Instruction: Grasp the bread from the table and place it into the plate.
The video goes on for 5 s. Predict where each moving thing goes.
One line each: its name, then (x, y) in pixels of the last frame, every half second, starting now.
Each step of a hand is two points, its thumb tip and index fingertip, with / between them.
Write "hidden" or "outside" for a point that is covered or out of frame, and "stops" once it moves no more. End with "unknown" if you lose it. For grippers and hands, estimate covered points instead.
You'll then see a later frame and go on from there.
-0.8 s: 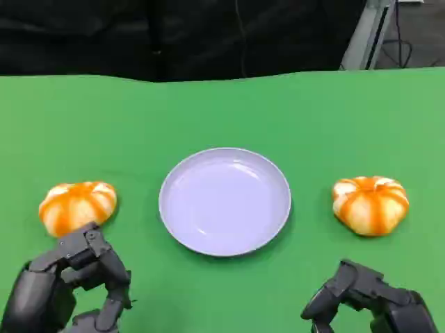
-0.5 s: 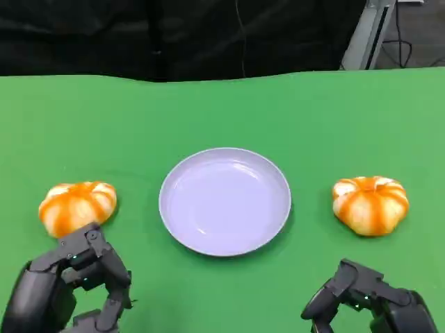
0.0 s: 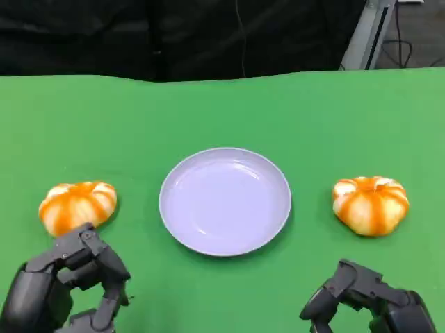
orange striped bread roll: (77, 208) (77, 208) (77, 208) (79, 208) (80, 207) (86, 202) (127, 158) (208, 157) (233, 189) (235, 208) (236, 215)
left robot hand: (115, 282)/(127, 276) (110, 264)/(117, 217) (106, 249)/(109, 170) (101, 240)/(106, 175) (97, 232)/(104, 179) (98, 221)/(107, 179) (131, 180)/(150, 139) (210, 180)/(233, 146) (227, 219)/(259, 173) (223, 219)/(257, 148) (214, 219)/(249, 136)
right robot hand: (317, 321)/(302, 316) (313, 321)/(298, 316) (309, 322)/(294, 316) (309, 324)/(293, 318) (308, 326)/(293, 320) (307, 327)/(292, 321) (305, 324)/(289, 318) (310, 330)/(295, 323) stops

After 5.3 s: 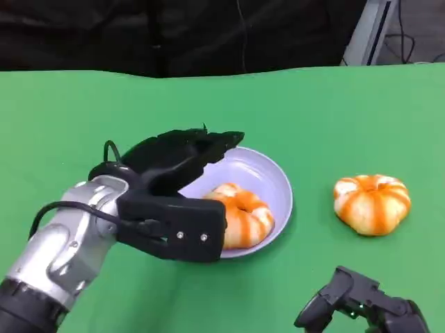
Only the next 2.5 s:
left robot hand: (207, 219)/(243, 135) (218, 205)/(241, 158) (159, 206)/(187, 191) (136, 254)/(151, 247) (127, 273)/(136, 270) (127, 273)/(136, 270)

